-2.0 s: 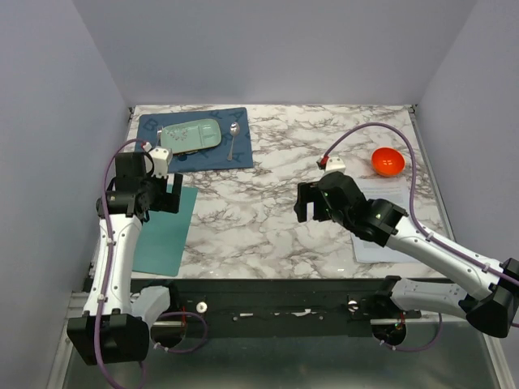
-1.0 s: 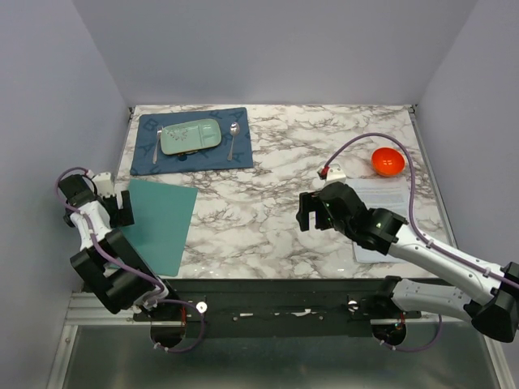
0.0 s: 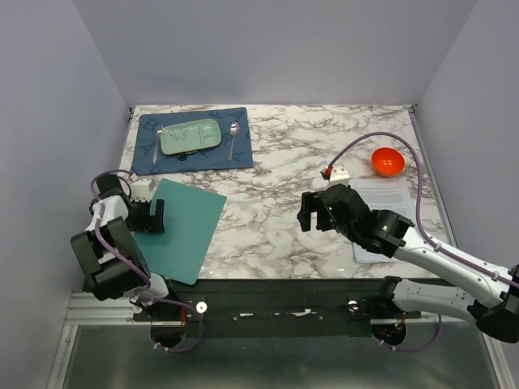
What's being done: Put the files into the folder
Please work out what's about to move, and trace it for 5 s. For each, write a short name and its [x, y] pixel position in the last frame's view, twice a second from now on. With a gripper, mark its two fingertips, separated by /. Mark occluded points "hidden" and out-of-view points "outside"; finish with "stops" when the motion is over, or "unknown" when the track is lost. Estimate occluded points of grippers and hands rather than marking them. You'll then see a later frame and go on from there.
teal folder: [177, 229] [201, 230] [206, 231] [208, 231] [211, 231] [240, 233] [263, 233] [263, 233] [264, 233] [272, 229] [277, 228]
robot's left gripper: [138, 228]/[163, 230] [168, 221]/[189, 230] [182, 215]/[201, 227] [137, 209]/[160, 223] [145, 219]/[163, 238] [186, 219]/[199, 241] [218, 213]/[231, 236] [202, 218]/[216, 241] [209, 222]/[222, 245] [218, 217]/[231, 240] [224, 211]/[236, 233]
robot's right gripper: [298, 215]/[324, 210] [275, 228]/[299, 225] [251, 233]/[272, 232] [242, 230]/[263, 231] [243, 232]/[263, 233] [274, 229]/[293, 234] [293, 221]/[310, 226] [286, 267]/[301, 262] [285, 287]/[302, 282] [282, 285]/[300, 282] [281, 270]/[299, 266]

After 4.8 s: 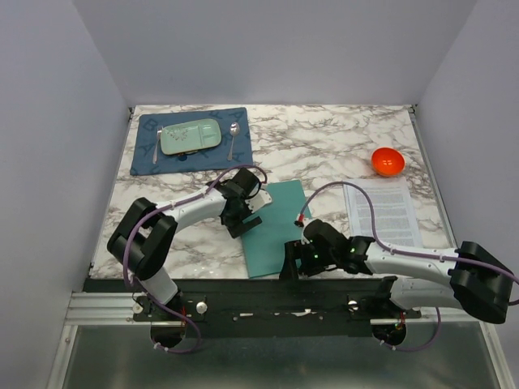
teal folder: [277, 228] [277, 228] [277, 228] [274, 223] [272, 220] [272, 220] [273, 220] [274, 222] [271, 221] [269, 222] [265, 221]
robot's left gripper: [224, 211]/[236, 233] [222, 211]/[235, 233] [221, 211]/[234, 233] [220, 211]/[234, 232] [214, 193]/[230, 213] [200, 162]/[221, 177] [204, 165]/[224, 180] [201, 178]/[220, 194] [198, 183]/[217, 199] [205, 184]/[224, 201] [212, 185]/[230, 203]
robot's right gripper: [280, 277]/[298, 272] [279, 265]/[298, 262] [289, 270]/[307, 268] [293, 250]/[313, 254] [308, 234]/[326, 241] [294, 256]/[308, 260] [286, 257]/[298, 263] [287, 249]/[299, 258] [292, 247]/[299, 254] [293, 246]/[299, 251] [291, 237]/[291, 237]

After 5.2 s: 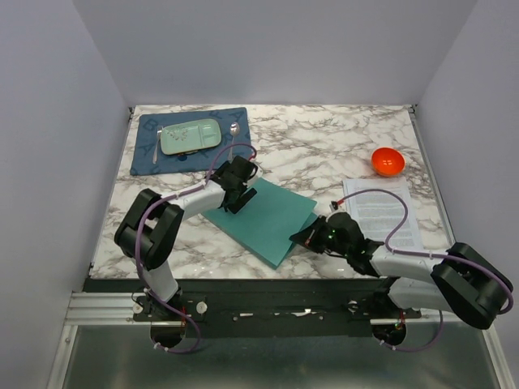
teal folder: [264, 220] [266, 204] [262, 205] [249, 212] [240, 222] [239, 226] [239, 226] [240, 226] [251, 225] [260, 224] [262, 224]
robot's left gripper: [213, 185]/[231, 203] [171, 118]/[201, 130] [169, 167]/[196, 176] [131, 171]/[162, 175] [109, 180]/[142, 181] [119, 188]/[150, 189] [124, 193]/[154, 195] [129, 195]/[158, 198] [132, 197]/[161, 200] stops
robot's right gripper: [291, 236]/[291, 236] [300, 209]/[300, 209] [263, 227]/[263, 227] [234, 265]/[240, 254] [219, 286]/[226, 263] [246, 257]/[262, 238] [235, 226]/[251, 214] [243, 222]/[253, 217] [256, 220]/[262, 219] [266, 218]/[283, 217] [332, 173]/[350, 178]

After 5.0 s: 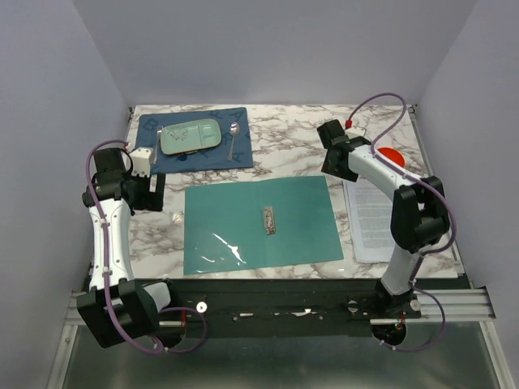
robot's right gripper: [332, 173]/[350, 178] [342, 178]/[359, 182] [340, 181]/[358, 184] [342, 182]/[357, 185] [344, 184]/[359, 186] [344, 179]/[359, 180] [343, 186]/[358, 186] [348, 186]/[356, 185] [352, 192]/[352, 192] [349, 188]/[349, 188] [335, 180]/[354, 180]

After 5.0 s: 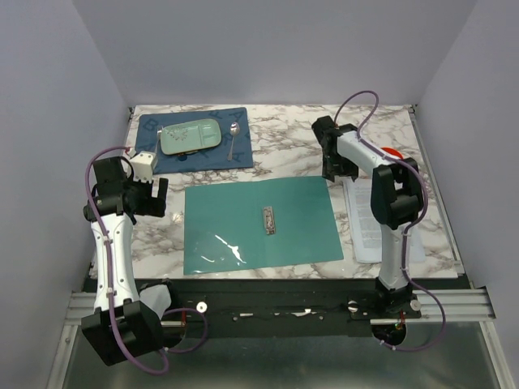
stack of printed white sheets: [383, 220] [383, 220] [383, 220] [383, 220] [383, 220] [376, 220] [369, 220] [369, 220] [369, 220] [367, 220] [356, 219]
robot's left gripper: [135, 201]/[164, 206] [135, 200]/[164, 206] [135, 202]/[164, 207] [144, 198]/[171, 204] [144, 198]/[172, 204] [142, 197]/[170, 203] [141, 197]/[170, 204] [135, 211]/[163, 219] [128, 222]/[154, 232] [144, 212]/[167, 225] [151, 210]/[174, 222]
robot's right gripper: [335, 180]/[354, 180] [343, 187]/[356, 186] [348, 190]/[359, 189] [373, 194]/[394, 200] [370, 207]/[392, 209] [352, 211]/[374, 210] [322, 205]/[345, 203] [377, 190]/[402, 200] [411, 211]/[433, 222] [408, 223]/[431, 232] [392, 228]/[415, 236]

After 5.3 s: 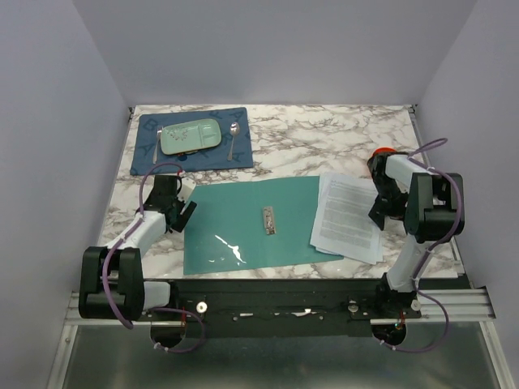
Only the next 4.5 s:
stack of printed white sheets: [349, 217] [330, 209] stops
robot's right gripper: [382, 229]/[407, 235] [362, 221]/[388, 226] [353, 190]/[371, 197] [348, 197]/[364, 204] [346, 201]/[362, 208] [347, 202]/[363, 210] [350, 211]/[364, 217] [351, 212]/[367, 218] [349, 210]/[362, 215] [349, 212]/[360, 217]

